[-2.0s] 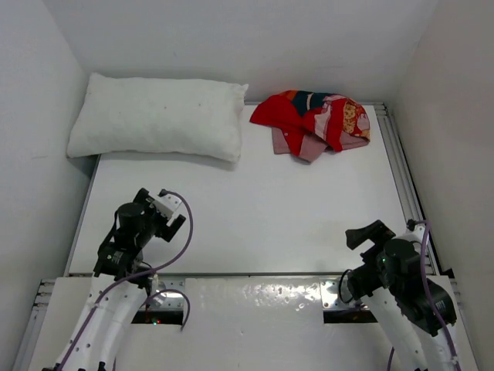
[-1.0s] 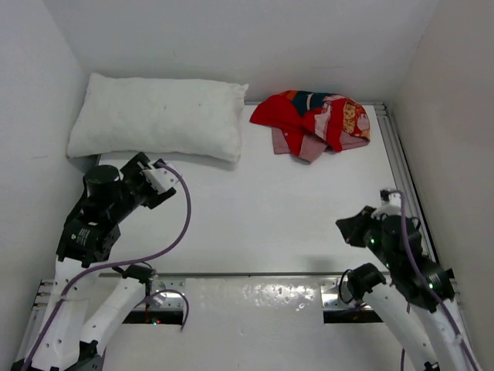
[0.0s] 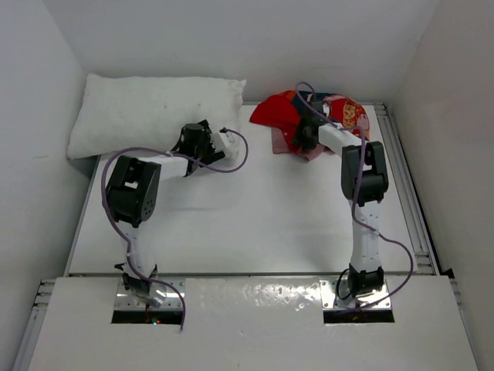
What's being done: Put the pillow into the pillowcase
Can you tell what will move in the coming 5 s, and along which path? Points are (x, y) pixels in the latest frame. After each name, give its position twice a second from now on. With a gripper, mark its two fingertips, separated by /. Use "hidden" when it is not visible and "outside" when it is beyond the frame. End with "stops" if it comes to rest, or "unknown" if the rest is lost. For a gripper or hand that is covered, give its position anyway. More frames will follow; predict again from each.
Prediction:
white pillow: (159, 116) (173, 116) (257, 122) (241, 132) (217, 154) (209, 170) (207, 176) (205, 177) (206, 177) (207, 174) (174, 154)
red patterned pillowcase: (313, 124) (315, 131) (333, 179) (335, 183) (315, 157) (314, 147) (319, 144) (309, 150) (311, 148) (307, 145) (307, 144)
robot's left gripper: (195, 131)/(207, 153) (208, 124)/(209, 126) (244, 88)/(245, 90) (200, 76)/(203, 77) (132, 158)/(157, 159) (186, 96)/(209, 116) (215, 153)/(221, 166) (186, 164)/(195, 185) (219, 132)/(224, 160) (235, 162)/(235, 163) (184, 131)/(184, 132)
robot's right gripper: (295, 143)/(304, 146) (309, 112)/(310, 112) (364, 77)/(365, 77) (350, 67)/(351, 67) (256, 105)/(257, 105) (298, 111)/(298, 111) (324, 68)/(325, 69) (241, 128)/(264, 126) (314, 155)/(336, 165) (326, 178)/(327, 179) (314, 160)/(325, 160)

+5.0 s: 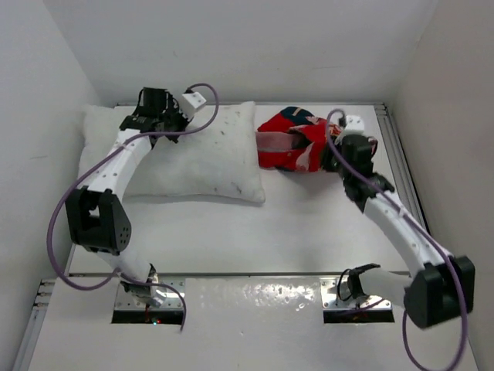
white pillow: (174, 153) (176, 168) (178, 172) (192, 187) (215, 199) (199, 179) (199, 170) (199, 164) (201, 157) (207, 148) (211, 149)
red patterned pillowcase: (307, 142) (307, 167) (310, 167) (313, 166) (309, 159) (304, 173) (303, 184) (303, 187) (305, 183) (304, 190) (309, 190)
robot's left gripper: (185, 130)/(186, 131) (181, 143)/(182, 144) (183, 148)/(184, 149) (205, 165)/(206, 166) (224, 175)/(224, 176) (211, 146)/(212, 147) (212, 133)/(225, 144) (236, 174)/(228, 205) (245, 203)/(244, 206) (255, 157)/(255, 158) (265, 178)/(268, 186)
robot's right gripper: (322, 153)/(328, 154) (299, 180)/(326, 171) (287, 183)/(304, 182) (292, 171)/(293, 171) (293, 159)/(294, 159) (295, 179)/(296, 178) (269, 185)/(269, 184) (272, 178)/(273, 178) (273, 187)/(274, 187) (270, 181)/(270, 181) (271, 172)/(272, 172)

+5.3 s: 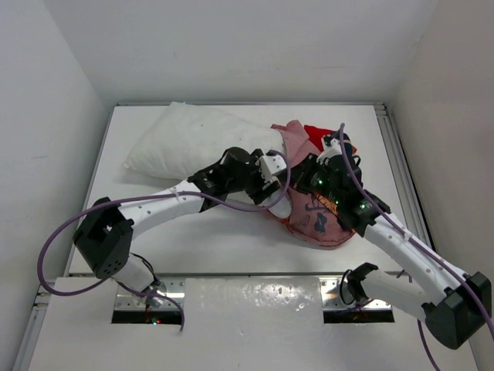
white pillow: (212, 152) (217, 156) (219, 156) (218, 153) (218, 153) (218, 152) (218, 151) (219, 153) (218, 162) (233, 188) (235, 207)
red patterned pillowcase: (313, 187) (319, 184) (321, 177) (320, 170) (319, 166) (319, 166) (319, 163) (319, 154) (321, 146) (305, 132) (283, 127)
robot's left gripper: (266, 172)/(275, 192) (274, 178)/(273, 208) (278, 184)/(278, 186) (279, 180)/(279, 182) (279, 170)/(279, 172) (280, 164)/(281, 166) (278, 164)/(286, 180) (194, 96)/(218, 110) (176, 126)/(193, 140) (219, 185)/(223, 204) (242, 178)/(246, 202)
robot's right gripper: (278, 173)/(278, 174) (295, 171)/(320, 177) (304, 217)/(317, 223) (301, 209)/(303, 210) (312, 203)/(314, 204) (292, 200)/(293, 200) (284, 190)/(286, 192) (291, 191)/(293, 193) (292, 182)/(294, 184) (288, 150)/(291, 152) (254, 146)/(256, 147)

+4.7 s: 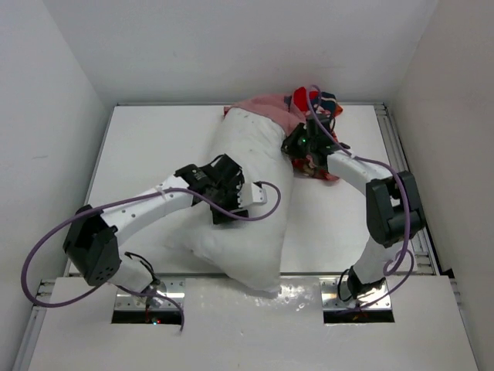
white pillow: (241, 199) (232, 210) (228, 212) (228, 210) (229, 208) (258, 203) (275, 207) (278, 211) stops
red patterned pillowcase: (297, 126) (277, 128) (267, 128) (264, 126) (262, 124) (248, 120) (223, 137) (214, 142) stops
robot's left gripper: (228, 200)/(230, 221) (224, 128)/(235, 150) (212, 124)/(226, 143) (213, 111)/(228, 127) (224, 121)/(225, 122) (210, 123)/(211, 124) (213, 153)/(213, 154) (182, 153)/(193, 163) (166, 175)/(179, 185) (165, 187)/(178, 197) (173, 198)/(176, 200)
robot's right gripper: (278, 146)/(280, 148) (252, 149)/(255, 150) (251, 144)/(270, 148) (245, 166)/(268, 169) (244, 169)/(261, 175) (267, 160)/(268, 160) (274, 136)/(298, 144) (235, 182)/(257, 162) (223, 193)/(240, 169) (226, 194)/(247, 173) (230, 197)/(251, 177)

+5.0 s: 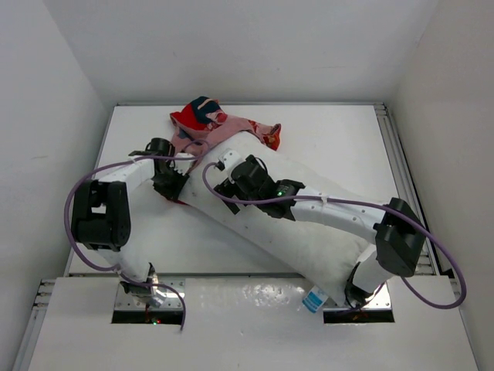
white pillow: (278, 213) (278, 213) (278, 213) (278, 213) (279, 211) (286, 210) (289, 206) (287, 205) (286, 207) (288, 214) (295, 218)
red patterned pillowcase: (211, 139) (211, 139) (212, 139) (214, 138) (215, 132) (215, 142) (209, 151) (207, 153) (207, 153) (208, 155) (211, 155)
robot's left gripper: (172, 197)/(176, 200) (173, 190)/(174, 190) (166, 189)/(174, 195) (161, 184)/(174, 192) (172, 174)/(173, 175) (211, 185)/(211, 186) (208, 151)/(218, 168) (223, 122)/(236, 136) (228, 134)/(228, 135) (254, 137)/(255, 138) (272, 171)/(273, 172)
robot's right gripper: (230, 197)/(251, 177) (223, 196)/(244, 177) (232, 182)/(235, 180) (233, 180)/(233, 180) (239, 174)/(240, 174) (249, 160)/(250, 161) (245, 157)/(264, 161) (269, 132)/(293, 136) (259, 154)/(262, 154) (258, 157)/(259, 157) (277, 156)/(277, 156)

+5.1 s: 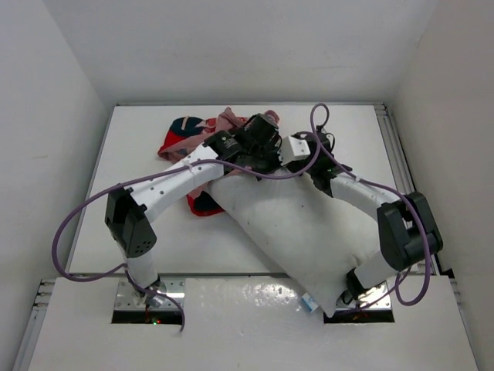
white pillow: (297, 220) (297, 218) (297, 218) (297, 219) (292, 218) (293, 200) (292, 194) (289, 192) (273, 208) (266, 214) (266, 216)
red patterned pillowcase: (213, 155) (214, 158) (219, 157) (221, 156) (222, 154) (219, 159) (215, 163) (214, 167) (205, 166) (199, 169) (198, 170)
robot's left gripper: (274, 172)/(275, 173) (258, 154)/(267, 173) (217, 138)/(223, 146) (190, 174)/(206, 192) (203, 179)/(204, 180) (261, 171)/(262, 172) (234, 166)/(242, 185) (234, 121)/(248, 141) (260, 136)/(273, 152) (251, 154)/(253, 158) (235, 152)/(244, 167)
robot's right gripper: (279, 157)/(279, 157) (282, 143)/(301, 157) (294, 141)/(301, 143) (249, 193)/(273, 177) (251, 185)/(252, 184) (266, 149)/(267, 149) (250, 161)/(273, 166) (306, 143)/(314, 145) (286, 182)/(290, 183) (272, 168)/(295, 174) (261, 182)/(281, 183)

